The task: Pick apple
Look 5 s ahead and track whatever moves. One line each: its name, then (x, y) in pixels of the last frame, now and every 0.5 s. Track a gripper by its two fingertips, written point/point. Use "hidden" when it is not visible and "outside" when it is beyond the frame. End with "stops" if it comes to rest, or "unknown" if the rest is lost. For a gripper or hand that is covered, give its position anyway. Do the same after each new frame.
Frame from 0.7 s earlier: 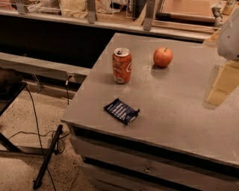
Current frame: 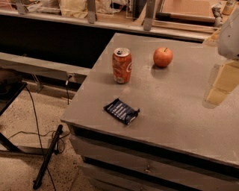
robot gripper: (209, 105)/(204, 44) (200, 88)/(198, 36) (189, 79)/(191, 34) (175, 74)/(183, 37) (170, 73)/(179, 38) (164, 74)/(181, 40) (160, 74)/(183, 44) (158, 74)/(185, 48) (156, 72)/(185, 49) (154, 71)/(183, 50) (153, 70)/(182, 49)

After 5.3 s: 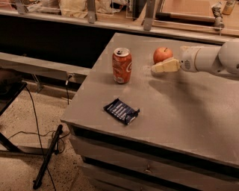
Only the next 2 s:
red apple: (163, 57) (163, 57) (163, 56) (161, 54) (158, 48)
robot gripper: (153, 69)/(181, 48) (153, 66)/(174, 50) (155, 63)/(165, 51) (154, 62)/(164, 50) (151, 55)/(161, 43)

